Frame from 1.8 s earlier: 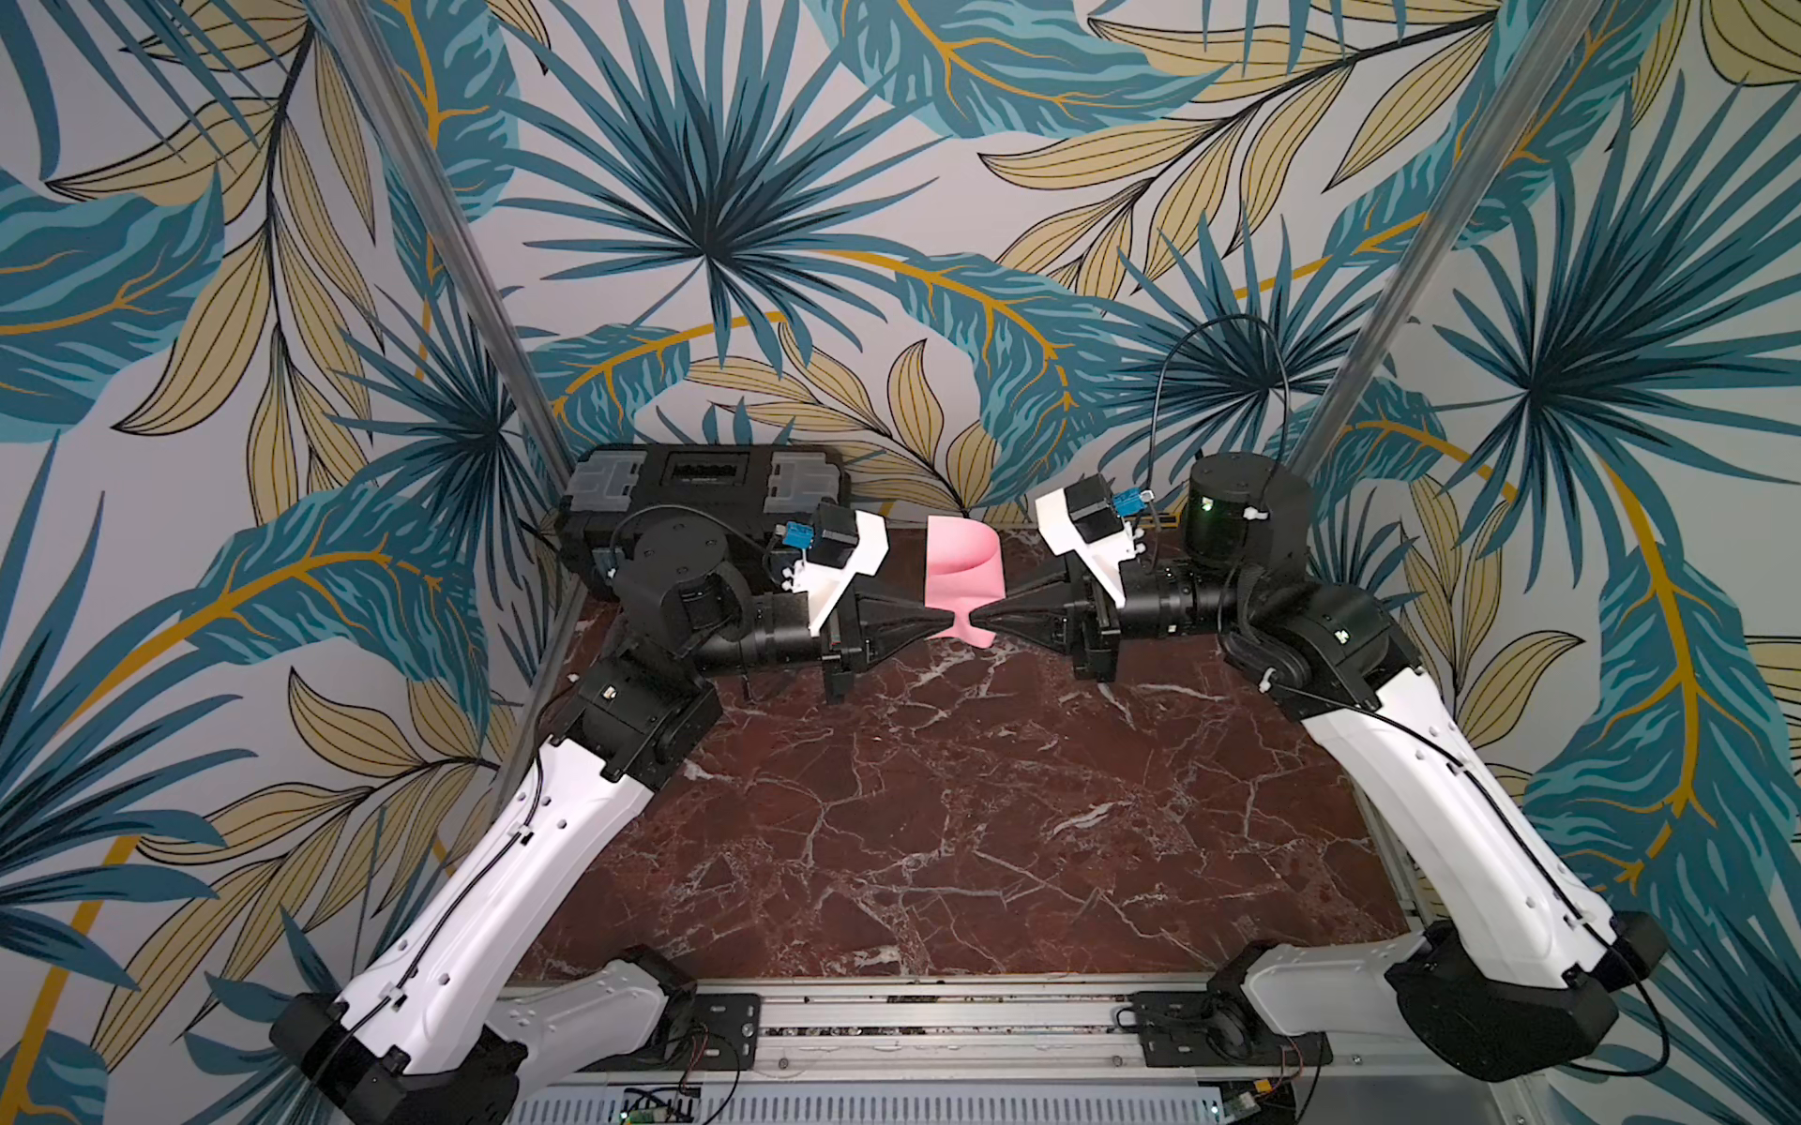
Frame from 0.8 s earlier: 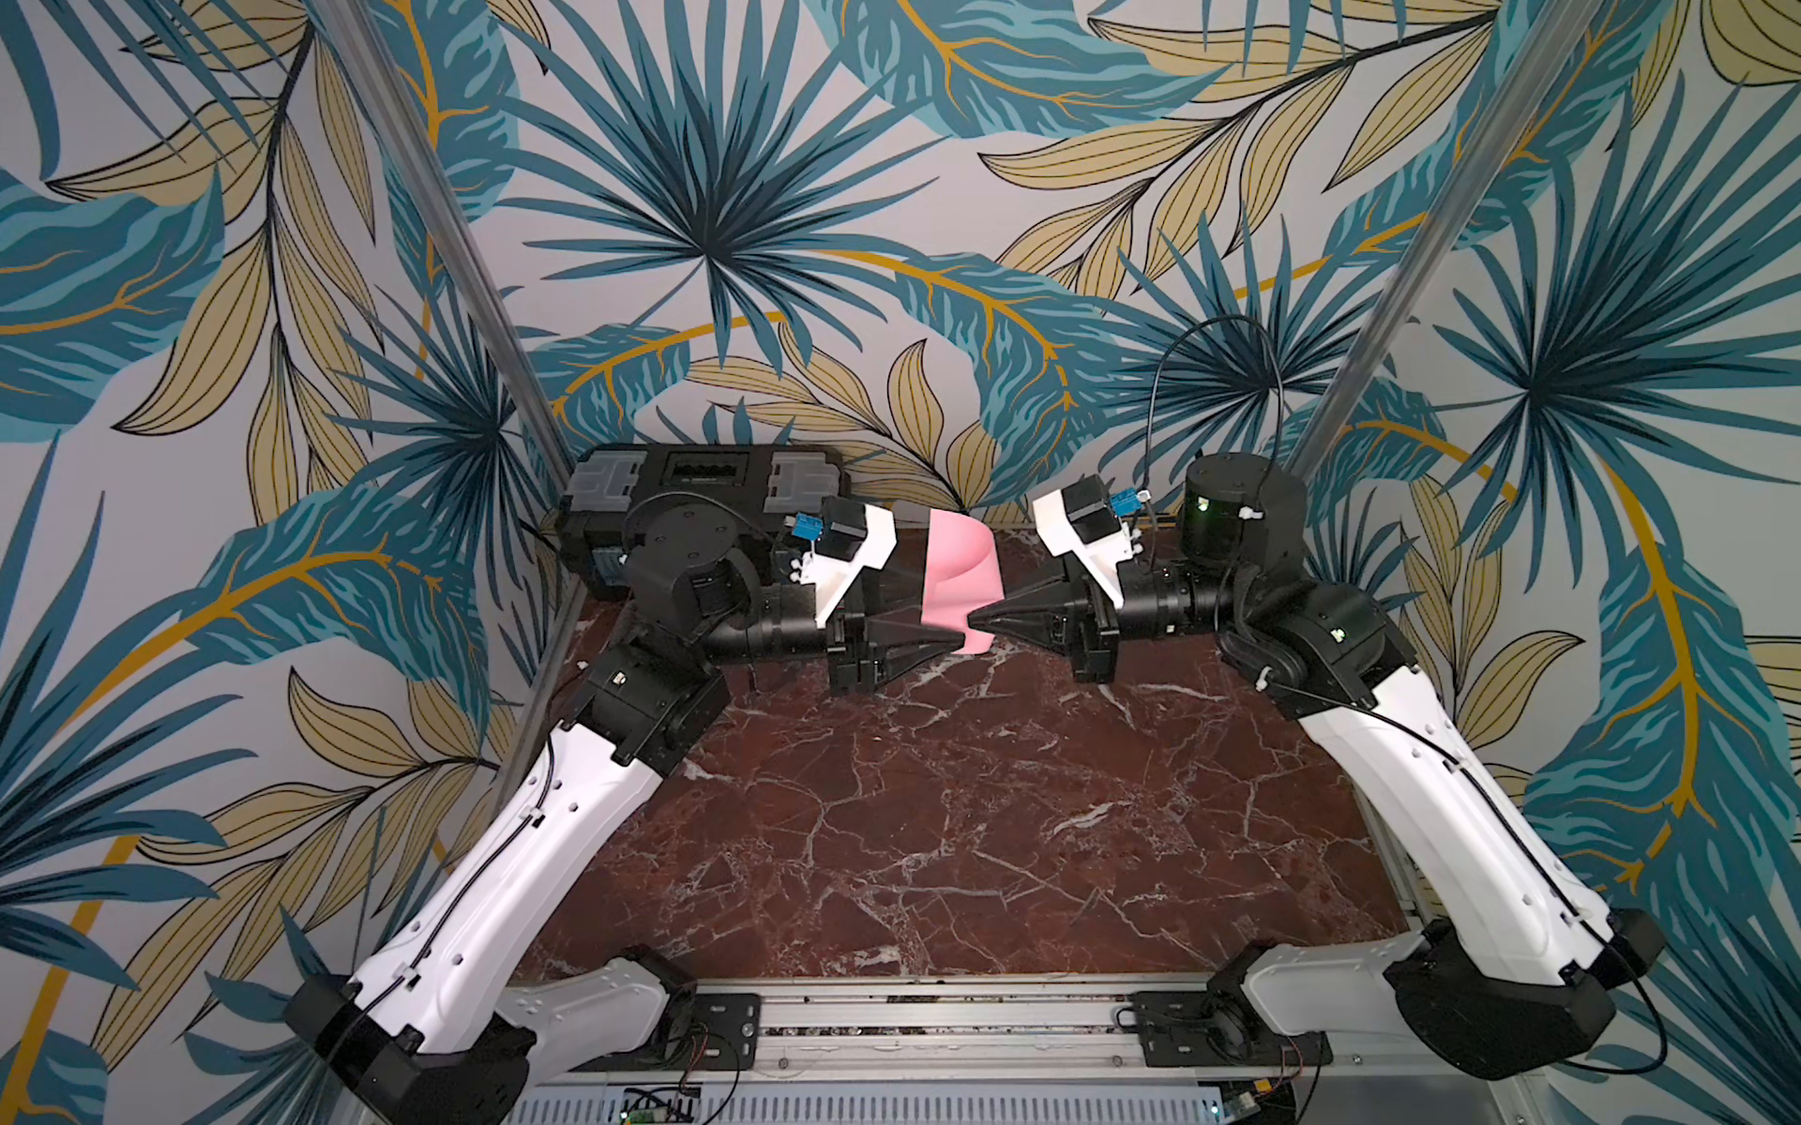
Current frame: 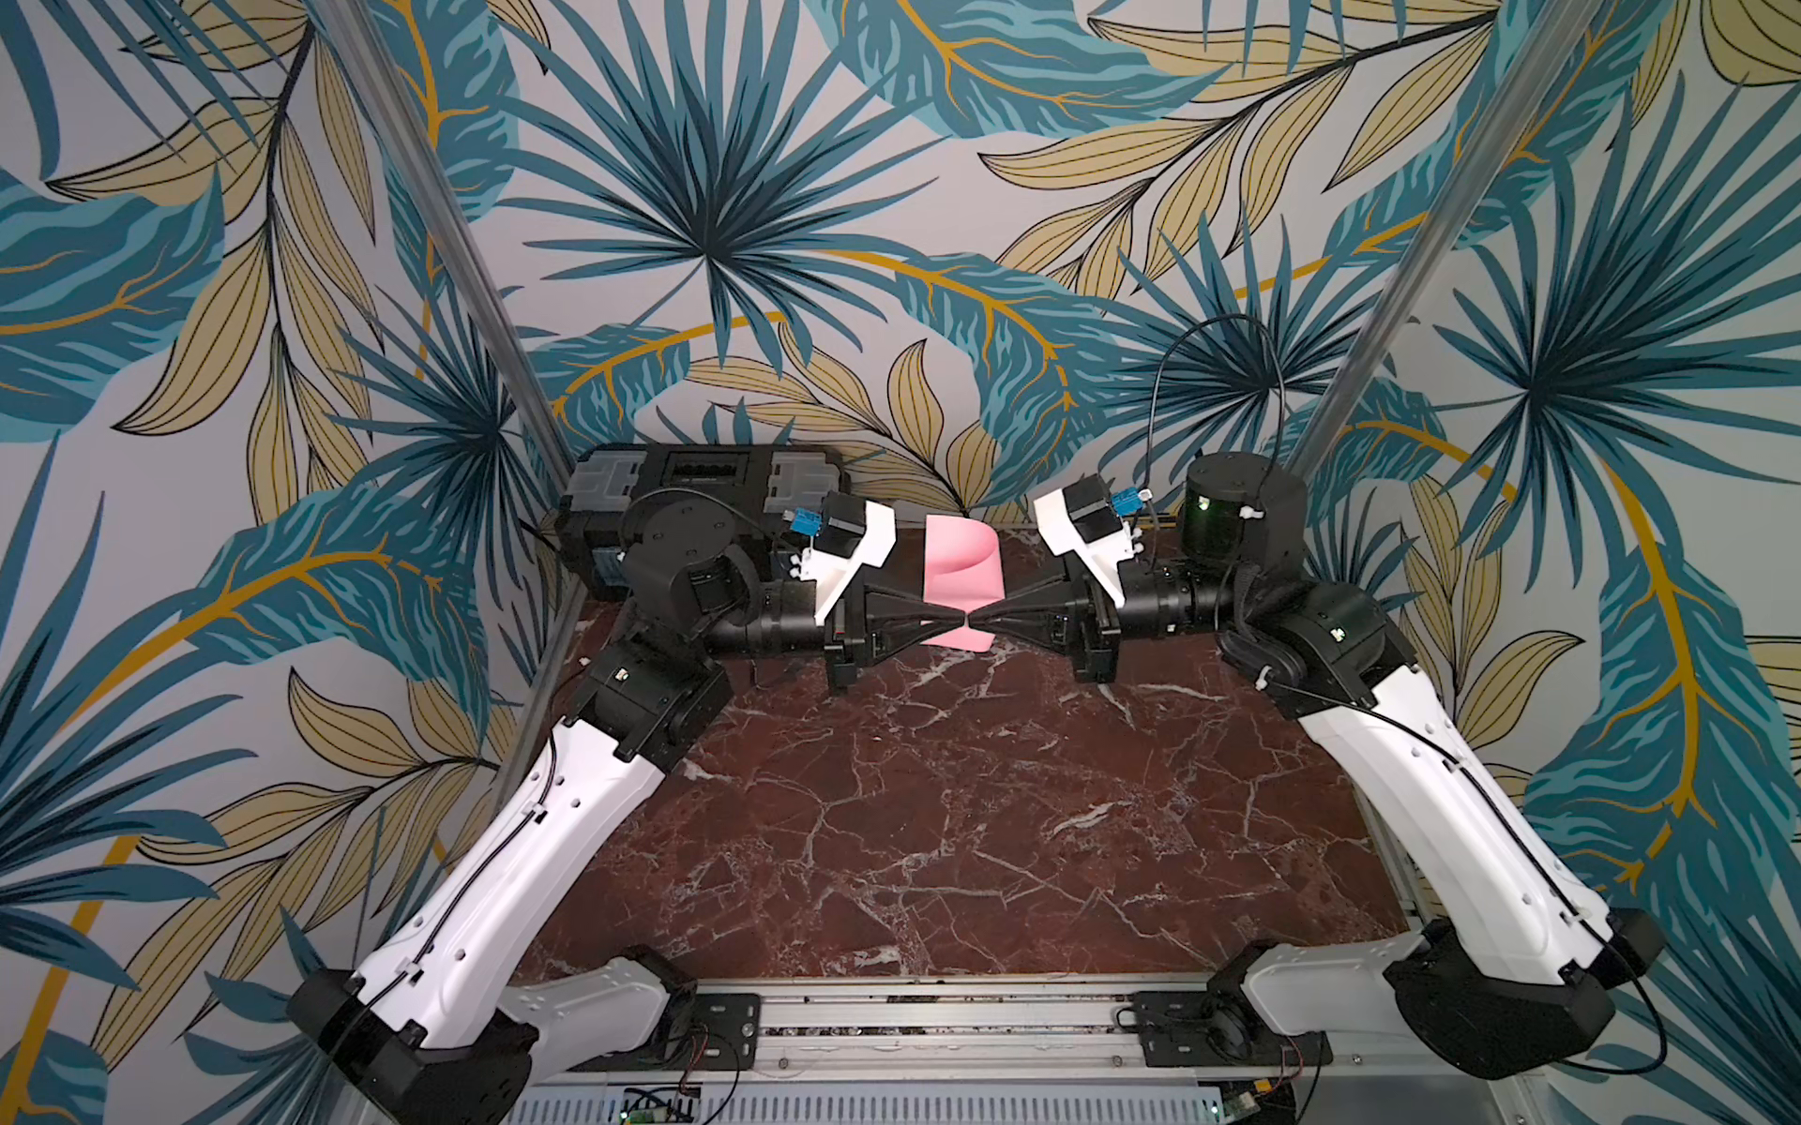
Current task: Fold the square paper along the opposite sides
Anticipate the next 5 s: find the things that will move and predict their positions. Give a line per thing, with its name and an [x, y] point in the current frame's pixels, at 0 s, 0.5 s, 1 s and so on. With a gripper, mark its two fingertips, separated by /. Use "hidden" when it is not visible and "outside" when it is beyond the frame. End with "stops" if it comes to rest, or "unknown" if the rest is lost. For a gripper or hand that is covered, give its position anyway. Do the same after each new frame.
robot's right gripper: [970, 619]/[970, 619] [971, 630]/[969, 608] [970, 612]/[969, 608] [965, 626]/[963, 617] [961, 628]/[961, 628] [970, 627]/[966, 596] [962, 597]/[962, 596] [968, 618]/[964, 579] [969, 603]/[969, 602] [974, 593]/[974, 593] [977, 588]/[977, 587]

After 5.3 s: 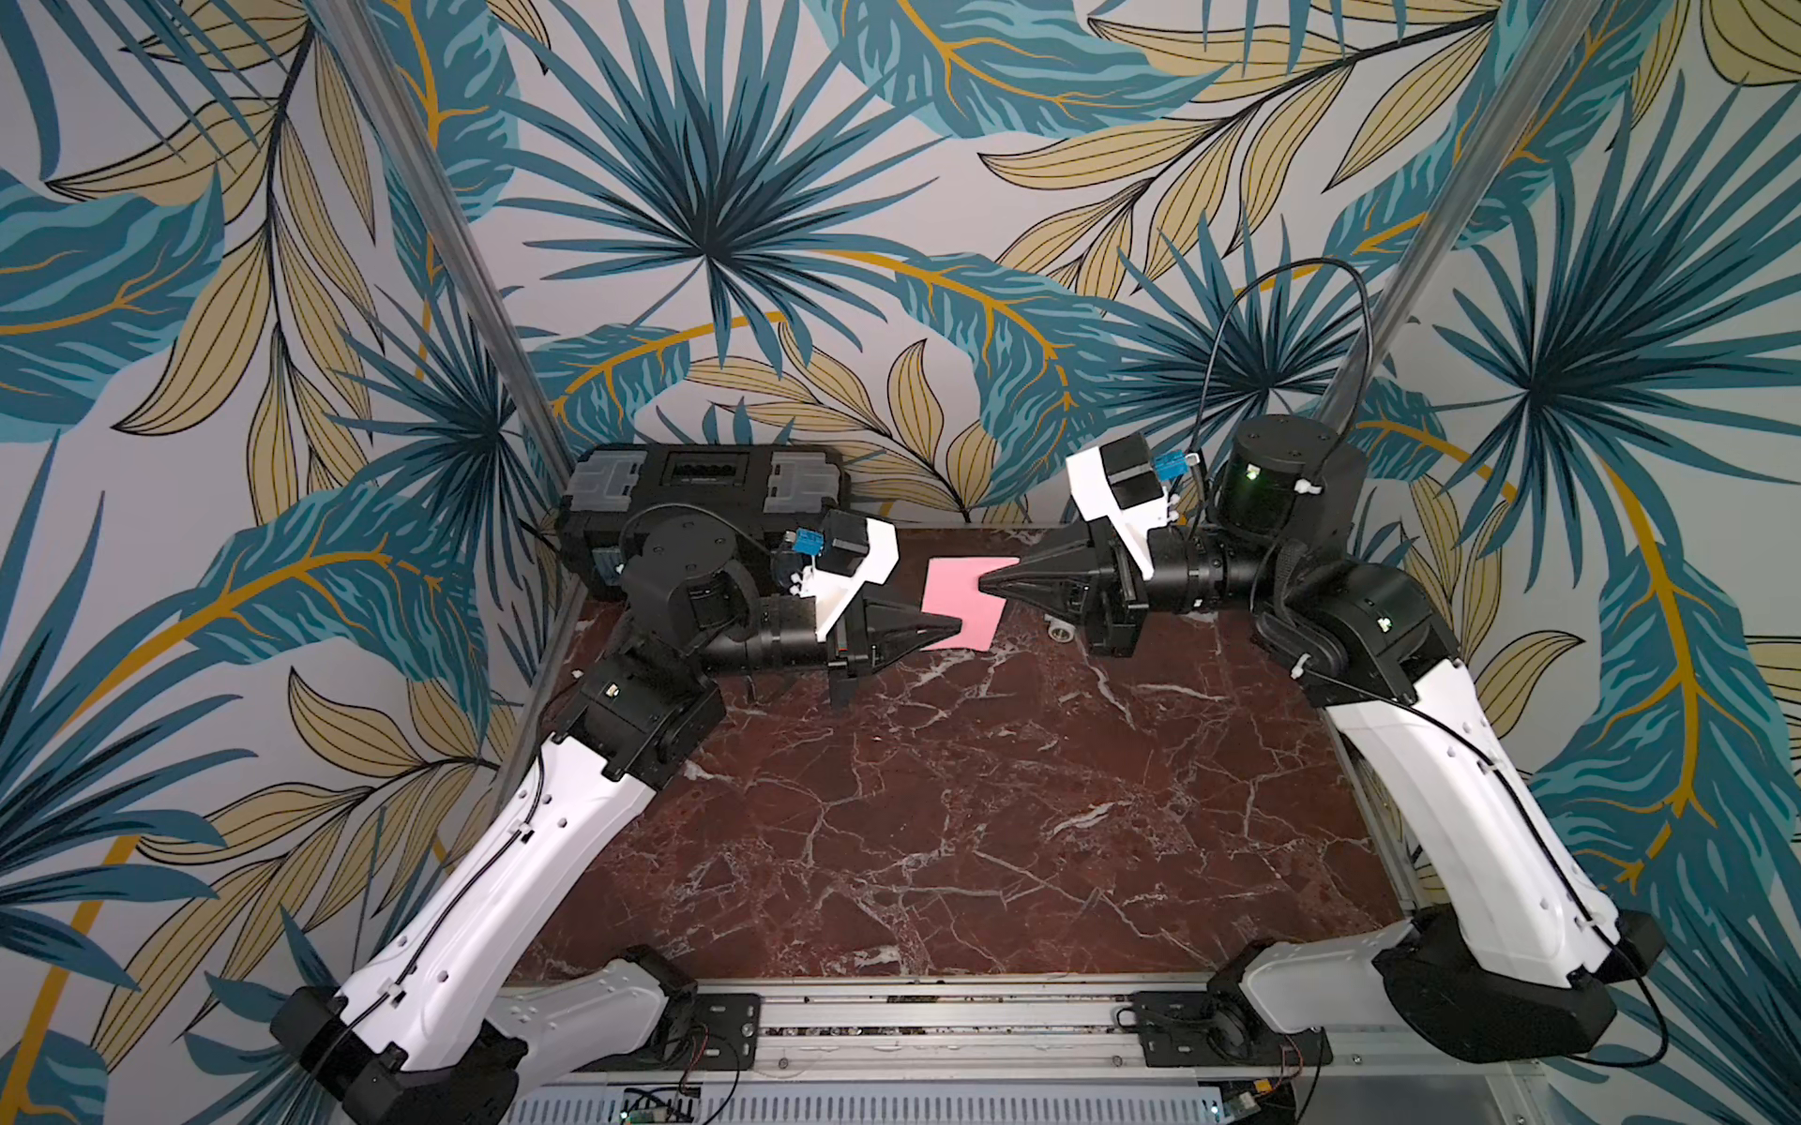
pink square paper: [965, 602] [965, 604] [961, 596] [952, 617] [942, 647] [946, 759] [947, 770] stops
robot's left gripper: [956, 623]/[956, 623] [957, 624]/[957, 624] [954, 624]/[954, 624] [952, 612]/[952, 612] [943, 650]/[943, 650] [946, 779]/[946, 779] [926, 790]/[953, 784] [793, 790]/[865, 781] [673, 647]/[752, 644] [682, 655]/[753, 659] [684, 681]/[755, 686]
robot's right gripper: [981, 580]/[981, 580] [985, 574]/[985, 574] [974, 589]/[974, 588] [973, 637]/[969, 593] [1018, 703]/[1056, 641] [1045, 710]/[1101, 671] [1041, 710]/[1098, 671] [1040, 704]/[1102, 664] [1137, 672]/[1209, 676] stops

